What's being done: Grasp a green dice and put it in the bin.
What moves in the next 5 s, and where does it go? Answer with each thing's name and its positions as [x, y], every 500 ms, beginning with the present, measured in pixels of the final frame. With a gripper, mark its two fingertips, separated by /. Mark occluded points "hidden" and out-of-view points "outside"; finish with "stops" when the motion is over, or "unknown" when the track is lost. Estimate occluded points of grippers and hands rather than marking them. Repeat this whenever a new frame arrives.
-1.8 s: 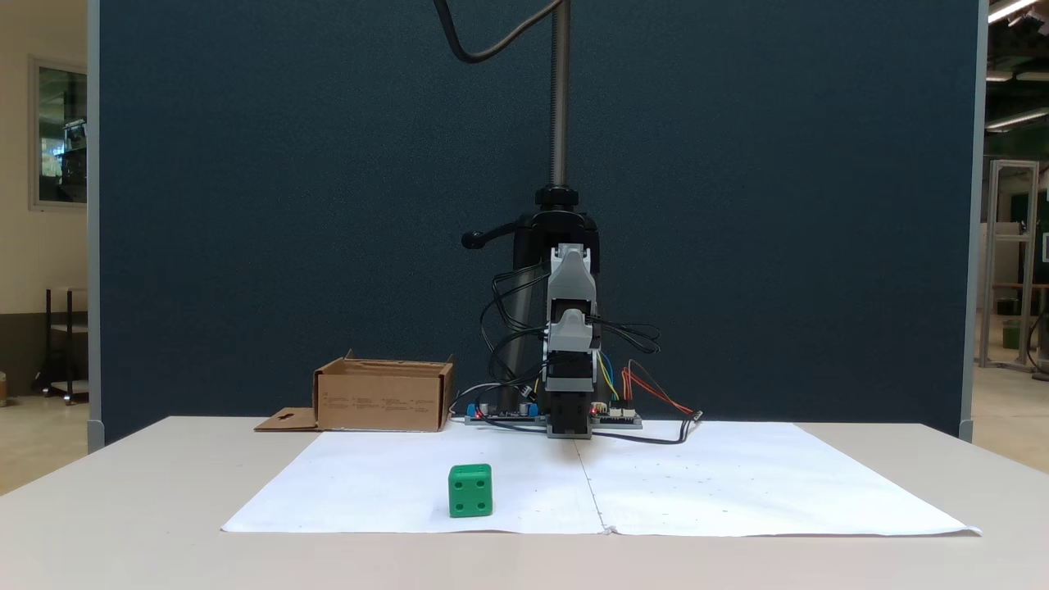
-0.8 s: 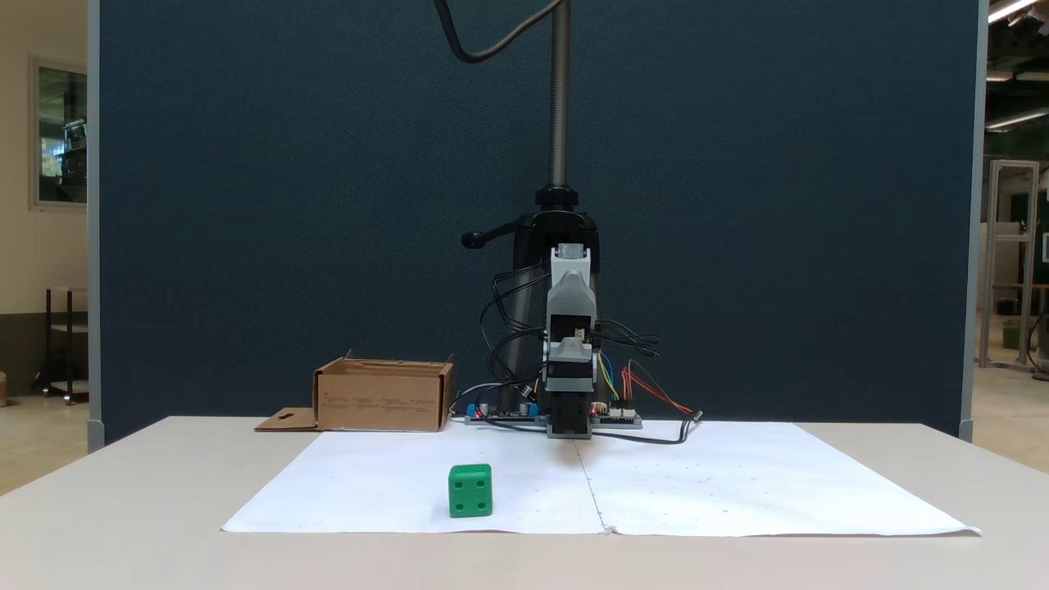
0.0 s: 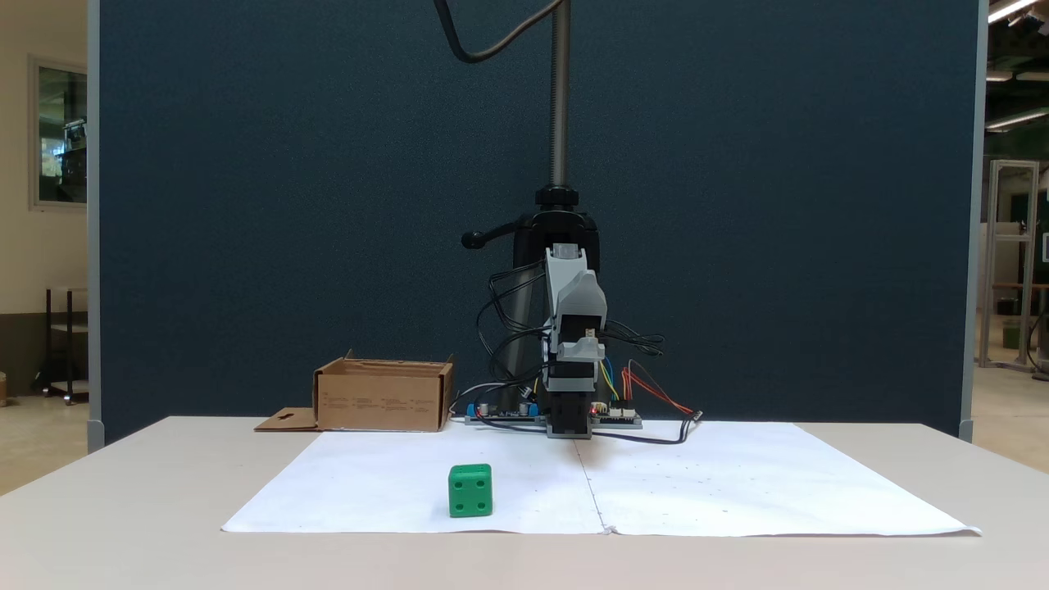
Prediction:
gripper: [588, 241]/[593, 285] [595, 233]/[598, 285] [599, 167]/[598, 225] [607, 258]/[602, 304] [600, 342]/[589, 355] [560, 289]/[558, 319] [519, 327]/[516, 355] [481, 365]/[483, 387] [473, 407]/[478, 419] [472, 417]/[477, 428] [461, 438]/[468, 446]

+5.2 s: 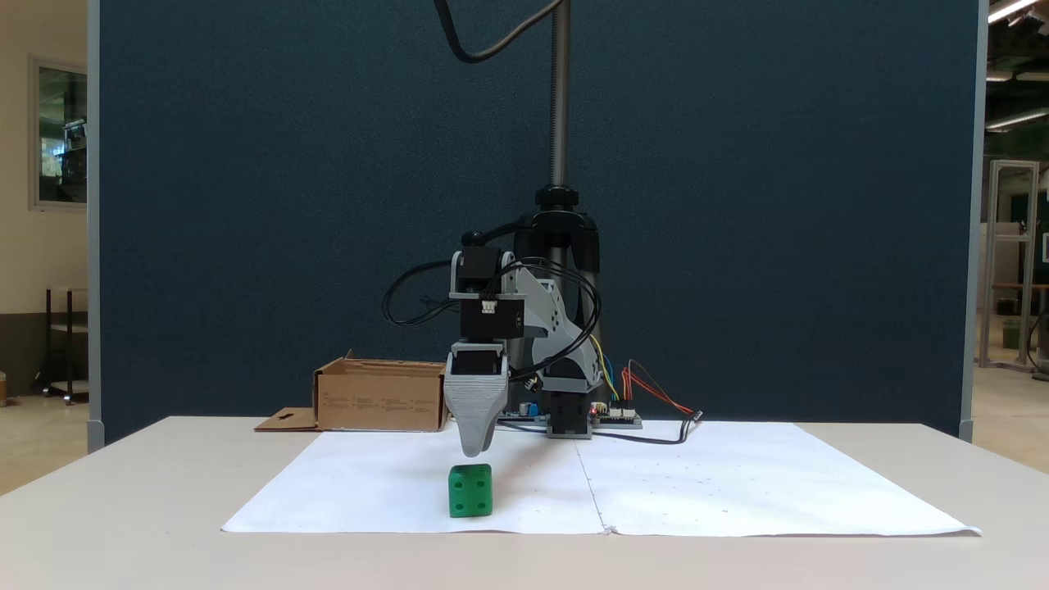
green dice: [470, 490] [470, 490] [470, 490] [470, 490] [470, 490] [470, 490] [470, 490] [470, 490] [470, 490] [467, 490] [472, 395]
gripper: [461, 441]/[468, 449] [451, 439]/[460, 448] [449, 456]/[453, 461] [446, 463]/[451, 468] [451, 487]/[454, 489] [451, 502]/[454, 501] [448, 507]/[452, 507] [449, 516]/[452, 514] [451, 522]/[453, 520] [443, 521]/[447, 520] [447, 420]/[456, 425]

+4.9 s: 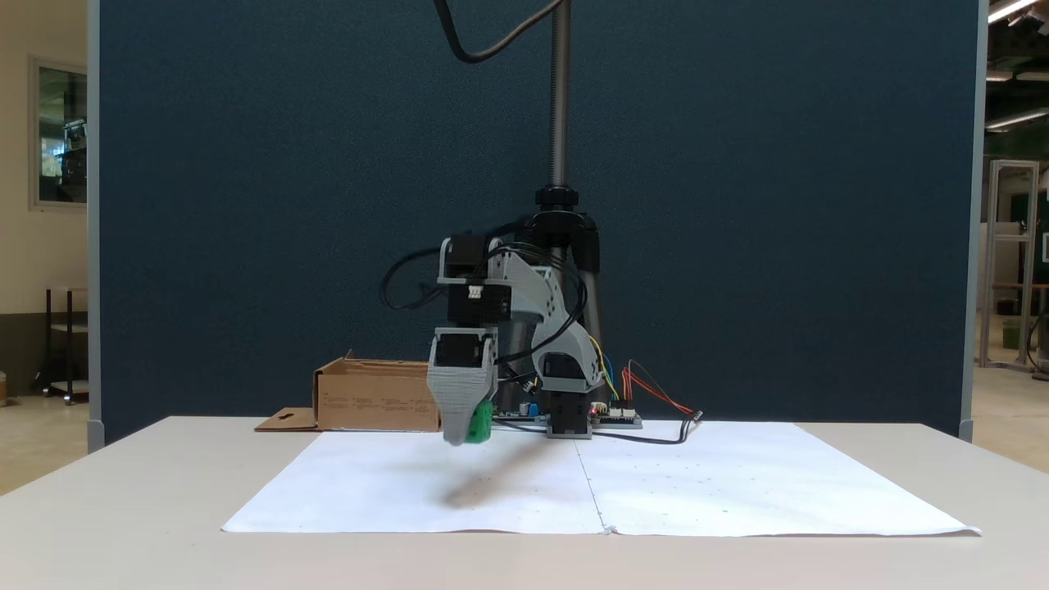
green dice: [467, 416] [490, 308] [400, 303] [385, 310] [379, 323] [384, 336] hidden hidden hidden hidden hidden
gripper: [438, 436]/[447, 442] [461, 302]/[468, 317] [330, 295]/[352, 309] [317, 287]/[337, 299] [327, 327]/[347, 336] [323, 336]/[350, 346] [311, 328]/[351, 344] [297, 267]/[339, 297] [476, 192]/[497, 243] [573, 196]/[579, 249] [575, 147]/[579, 207]

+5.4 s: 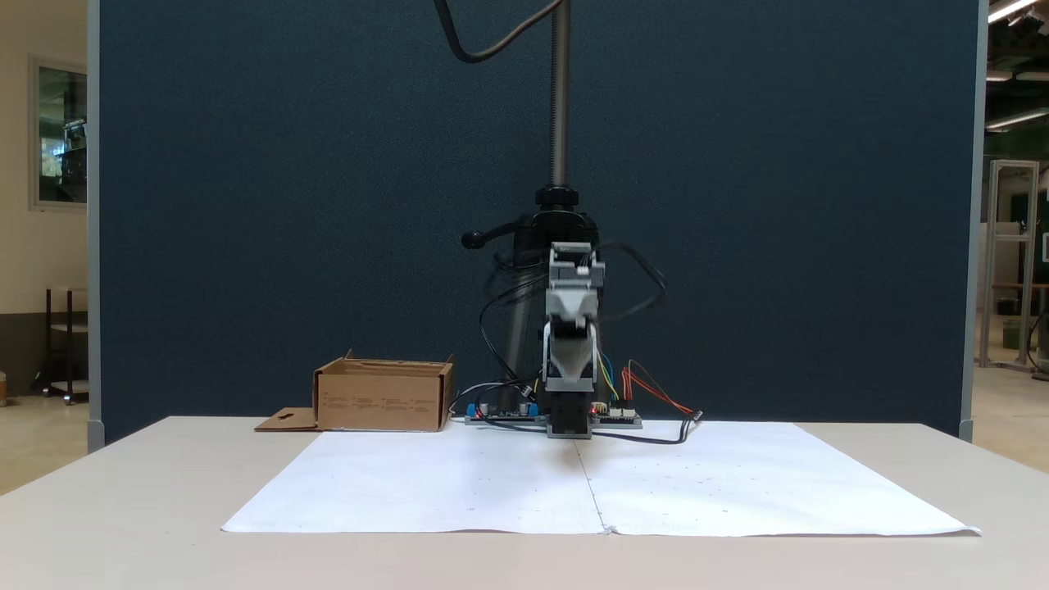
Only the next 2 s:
gripper: [582, 260]/[582, 315] [582, 349]/[582, 398] [581, 321]/[582, 374] [579, 258]/[581, 306] [578, 245]/[581, 292]

